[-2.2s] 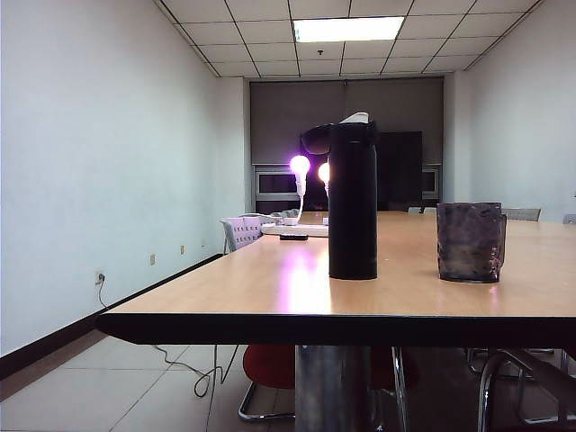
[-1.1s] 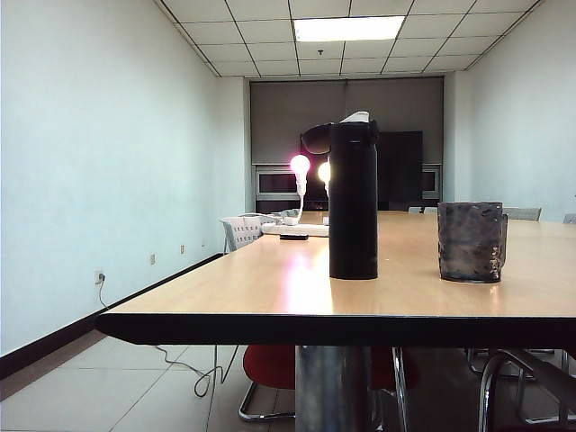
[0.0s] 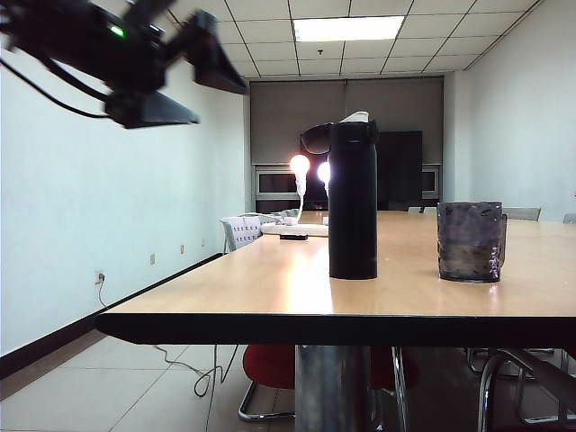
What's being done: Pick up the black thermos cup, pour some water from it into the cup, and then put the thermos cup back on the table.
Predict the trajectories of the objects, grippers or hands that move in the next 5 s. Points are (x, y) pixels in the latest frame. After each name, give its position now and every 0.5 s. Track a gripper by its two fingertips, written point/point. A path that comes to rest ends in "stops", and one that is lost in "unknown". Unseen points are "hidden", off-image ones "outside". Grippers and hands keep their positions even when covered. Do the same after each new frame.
black thermos: (351, 197) (351, 197) (355, 197) (360, 196) (367, 187) (377, 175) (381, 188) (381, 188) (390, 188) (396, 187) (393, 174)
robot's left gripper: (199, 120)/(246, 94) (284, 162)/(330, 140) (324, 199)/(370, 183) (346, 213)/(395, 200) (353, 202)/(389, 194) (365, 171)/(401, 184) (369, 186)/(399, 211) (362, 176)/(386, 206) (385, 171)/(404, 205) (378, 165)/(393, 200) (387, 156)/(399, 193)

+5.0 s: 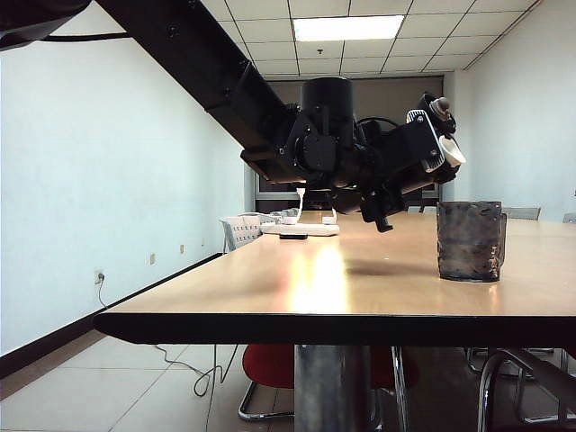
black thermos: (393, 174) (393, 177) (394, 177) (394, 175) (393, 171) (396, 168) (399, 166) (399, 166) (394, 162) (362, 136) (327, 143)
robot's left gripper: (387, 156)/(399, 193) (384, 167)/(395, 204) (384, 167)/(396, 204) (389, 162)/(393, 201) (390, 154)/(389, 194) (394, 149)/(390, 188) (397, 147)/(391, 187) (397, 147)/(391, 187) (394, 151)/(396, 190) (357, 130)/(385, 156) (303, 151)/(338, 156)

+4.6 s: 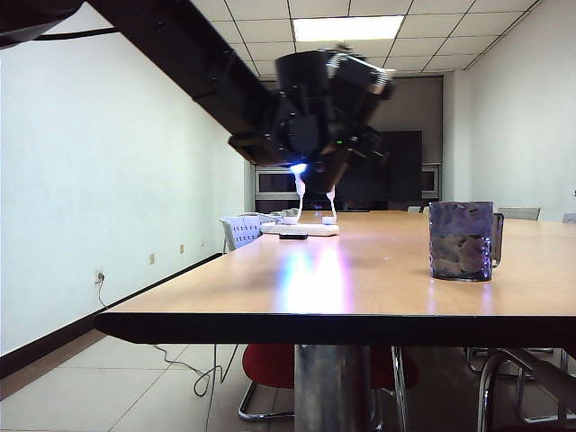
black thermos: (347, 128) (319, 150) (323, 172) (334, 187) (335, 194) (336, 199) stops
robot's left gripper: (331, 122)/(363, 140) (300, 160)/(334, 165) (323, 165)/(358, 167) (318, 195)/(353, 194) (321, 201)/(359, 200) (317, 190)/(365, 188) (306, 186)/(355, 185) (312, 121)/(314, 121) outside outside outside

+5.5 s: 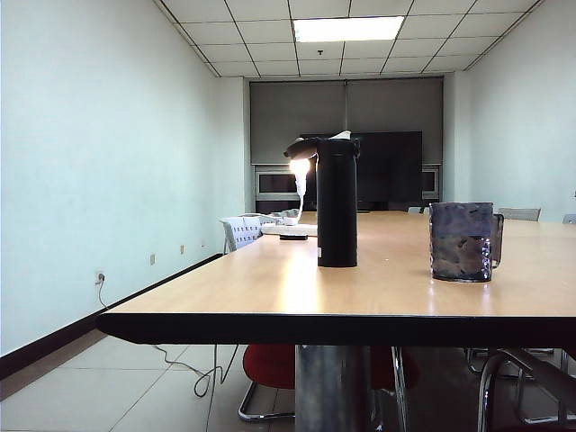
robot's left gripper: outside (13, 44)/(16, 42) outside outside outside outside outside stops

